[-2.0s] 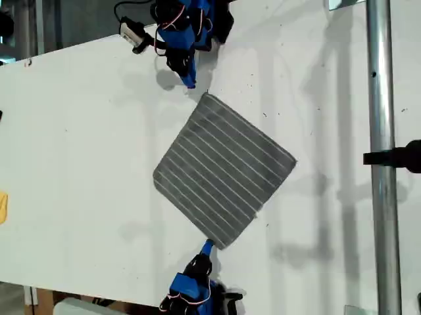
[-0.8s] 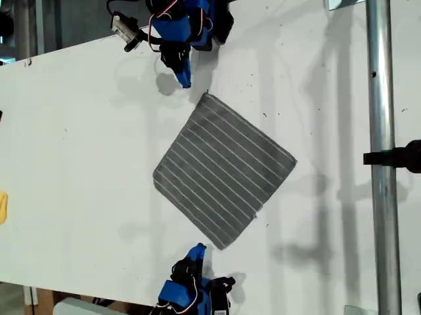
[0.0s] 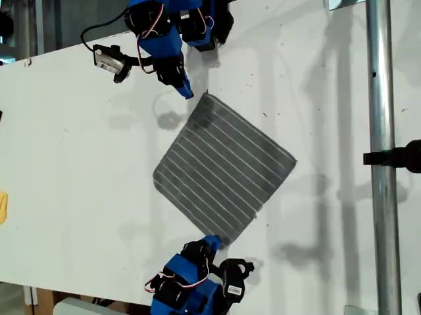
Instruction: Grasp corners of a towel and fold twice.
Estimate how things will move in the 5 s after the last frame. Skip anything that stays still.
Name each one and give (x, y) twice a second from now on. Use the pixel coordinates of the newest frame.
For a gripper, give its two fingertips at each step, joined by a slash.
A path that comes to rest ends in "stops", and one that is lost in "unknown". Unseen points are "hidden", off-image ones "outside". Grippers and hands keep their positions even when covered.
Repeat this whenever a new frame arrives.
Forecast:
gray striped towel: (223, 170) (223, 170) (223, 170) (223, 170) (223, 170) (223, 169) (224, 168) (223, 169) (223, 175) (220, 182) (222, 176)
robot's left gripper: (218, 238)/(218, 237) (224, 240)/(224, 240) (235, 235)/(235, 235) (241, 222)/(240, 222) (244, 213)/(244, 213) (246, 206)/(246, 206) (244, 214)/(244, 214) (240, 221)/(240, 221) (225, 228)/(225, 228) (205, 234)/(205, 234) (204, 248)/(204, 248)
robot's right gripper: (187, 97)/(187, 97) (189, 99)/(189, 99) (190, 102)/(190, 102) (196, 108)/(196, 108) (199, 121)/(199, 121) (203, 123)/(203, 122) (211, 120)/(211, 120) (221, 119)/(221, 119) (241, 131)/(241, 131) (252, 144)/(252, 144) (240, 131)/(240, 131)

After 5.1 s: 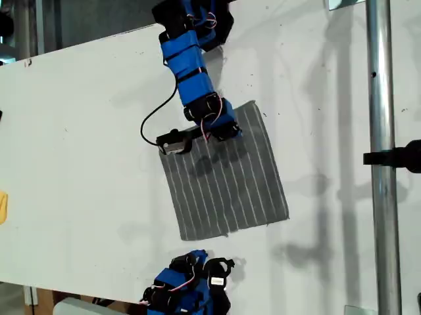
robot's left gripper: (204, 251)/(204, 251) (198, 260)/(198, 260) (198, 262)/(198, 262) (200, 264)/(200, 264) (203, 266)/(203, 266) (210, 257)/(210, 257) (213, 252)/(213, 252) (214, 252)/(214, 252) (216, 246)/(216, 246) (229, 226)/(230, 224) (239, 220)/(251, 211)
robot's right gripper: (236, 132)/(236, 132) (195, 115)/(195, 115) (174, 77)/(174, 77) (168, 73)/(168, 73) (186, 74)/(180, 65) (221, 82)/(206, 70) (233, 99)/(218, 88) (241, 115)/(236, 111) (243, 120)/(243, 120) stops

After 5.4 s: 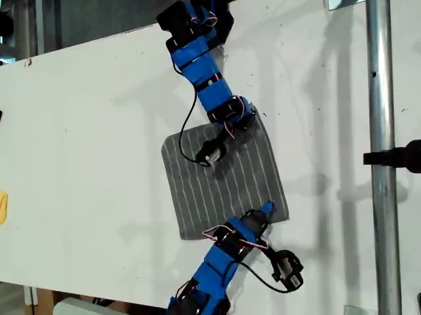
gray striped towel: (224, 175) (223, 175) (223, 176) (239, 170) (226, 173) (200, 176) (203, 176) stops
robot's left gripper: (260, 220)/(271, 208) (275, 218)/(283, 207) (280, 213)/(280, 213) (288, 211)/(288, 211) (247, 204)/(248, 204) (195, 218)/(195, 218) (212, 221)/(212, 221) (221, 223)/(222, 222) (214, 240)/(215, 228) (218, 251)/(217, 246) (223, 243)/(223, 243)
robot's right gripper: (244, 120)/(243, 120) (245, 119)/(245, 119) (245, 119)/(245, 119) (270, 114)/(270, 114) (223, 136)/(223, 136) (170, 137)/(170, 137) (191, 130)/(191, 129) (203, 129)/(203, 129) (192, 119)/(184, 106) (173, 82)/(173, 63) (179, 76)/(184, 59)

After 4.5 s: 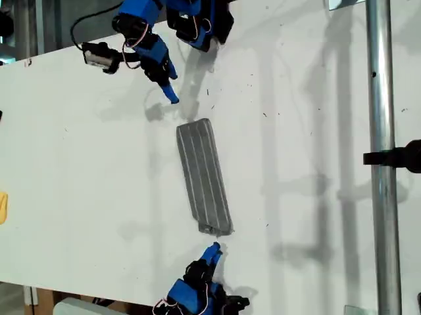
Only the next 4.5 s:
gray striped towel: (204, 176) (204, 176) (204, 177) (205, 181) (205, 185) (206, 162) (207, 139) (206, 127) stops
robot's left gripper: (219, 250)/(218, 246) (223, 243)/(223, 243) (224, 247)/(224, 247) (225, 248)/(225, 248) (226, 249)/(226, 249) (225, 248)/(225, 248) (225, 248)/(225, 248) (225, 248)/(225, 248) (222, 247)/(222, 246) (221, 245)/(221, 245)
robot's right gripper: (174, 82)/(174, 63) (179, 77)/(184, 59) (184, 100)/(186, 80) (193, 120)/(195, 100) (195, 144)/(195, 136) (188, 85)/(188, 85) (197, 121)/(197, 120) (180, 143)/(178, 124) (154, 95)/(155, 95) (189, 85)/(190, 83)

